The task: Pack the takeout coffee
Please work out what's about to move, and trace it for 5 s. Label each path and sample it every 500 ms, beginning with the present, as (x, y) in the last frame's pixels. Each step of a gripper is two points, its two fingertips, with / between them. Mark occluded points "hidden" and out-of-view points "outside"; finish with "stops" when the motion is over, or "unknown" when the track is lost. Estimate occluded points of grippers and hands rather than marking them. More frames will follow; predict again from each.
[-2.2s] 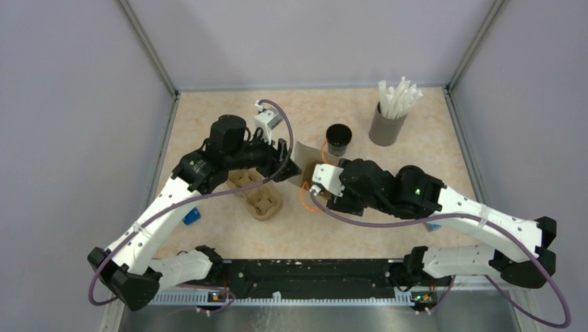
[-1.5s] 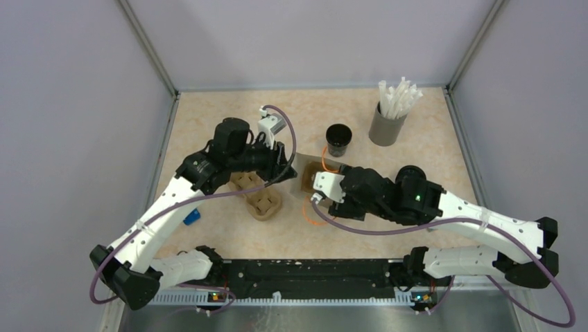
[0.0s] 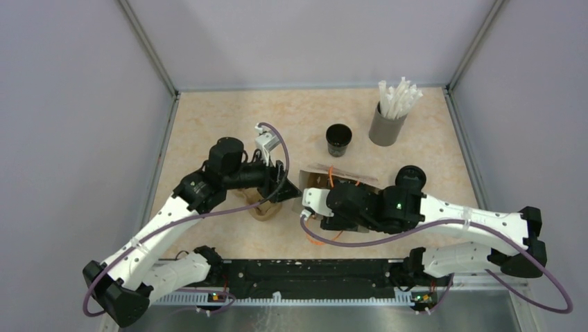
paper bag with orange handles: (337, 197) (341, 193) (345, 188) (345, 185) (346, 184) stops
robot's left gripper: (291, 183)/(302, 192) (297, 184)/(307, 192) (308, 184)/(308, 184) (302, 176)/(313, 184) (305, 181)/(310, 185) (310, 186)/(310, 186) stops
robot's right gripper: (340, 213)/(344, 190) (348, 208)/(353, 186) (351, 194)/(358, 173) (348, 195)/(354, 173) (351, 201)/(356, 179) (342, 197)/(344, 176) (343, 195)/(346, 174) (347, 190)/(351, 169) stops

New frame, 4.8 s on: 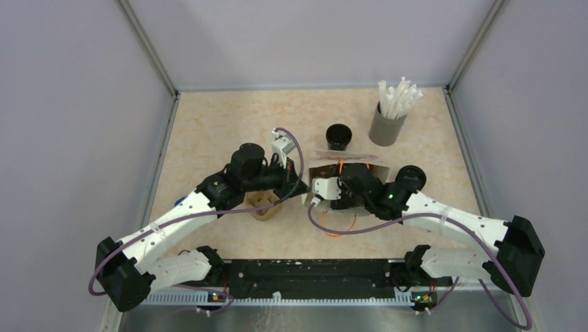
robot's right gripper: (349, 189)/(350, 169) (349, 185)/(350, 165) (355, 185)/(356, 165) (359, 186)/(360, 165) (362, 189)/(362, 168) (363, 191)/(364, 170) (364, 189)/(365, 169) (362, 186)/(364, 166) stops

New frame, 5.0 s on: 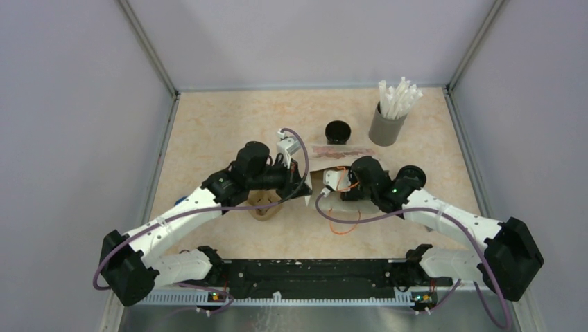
paper bag with orange handles: (348, 179) (349, 180) (350, 181) (351, 180) (351, 178) (350, 175) (348, 171) (345, 165) (344, 155) (339, 151) (339, 150)
coffee cup with black lid: hidden hidden hidden hidden hidden hidden (359, 172) (359, 169) (354, 160) hidden hidden
robot's left gripper: (312, 192)/(312, 192) (313, 190)/(313, 190) (314, 190)/(314, 190) (315, 189)/(315, 189) (316, 188)/(316, 188) (318, 185)/(318, 185) (323, 177)/(323, 177) (319, 168)/(319, 168) (309, 154)/(310, 154) (303, 150)/(310, 148) (288, 148)/(310, 148)
robot's right gripper: (360, 182)/(363, 163) (363, 185)/(365, 165) (363, 188)/(364, 165) (365, 188)/(366, 166) (365, 188)/(367, 169) (366, 185)/(368, 170) (364, 170)/(370, 156) (365, 143)/(378, 131) (374, 107)/(393, 103) (402, 98)/(419, 99) (403, 90)/(411, 90)

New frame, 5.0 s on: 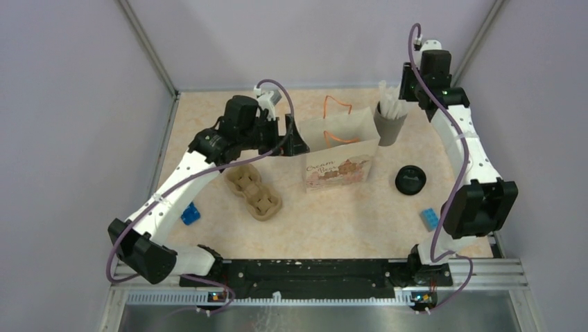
white wrapped straw: (397, 106) (397, 106) (397, 106) (397, 106) (401, 101) (415, 90) (410, 97) (372, 120) (355, 124) hidden hidden
robot's left gripper: (286, 148)/(308, 149) (279, 148)/(302, 150) (280, 148)/(303, 150) (278, 147)/(301, 149) (276, 147)/(299, 150) (278, 150)/(300, 153) (275, 154)/(297, 158) (273, 153)/(295, 157) (269, 154)/(291, 158) (268, 155)/(291, 158) (268, 125)/(293, 131)
robot's right gripper: (402, 90)/(410, 90) (397, 90)/(404, 89) (396, 96)/(402, 95) (399, 95)/(399, 95) (415, 83)/(415, 83) (447, 63)/(447, 63) (454, 86)/(454, 86) (408, 101)/(408, 101) (386, 108)/(386, 108) (360, 112)/(367, 114) (385, 106)/(411, 110)

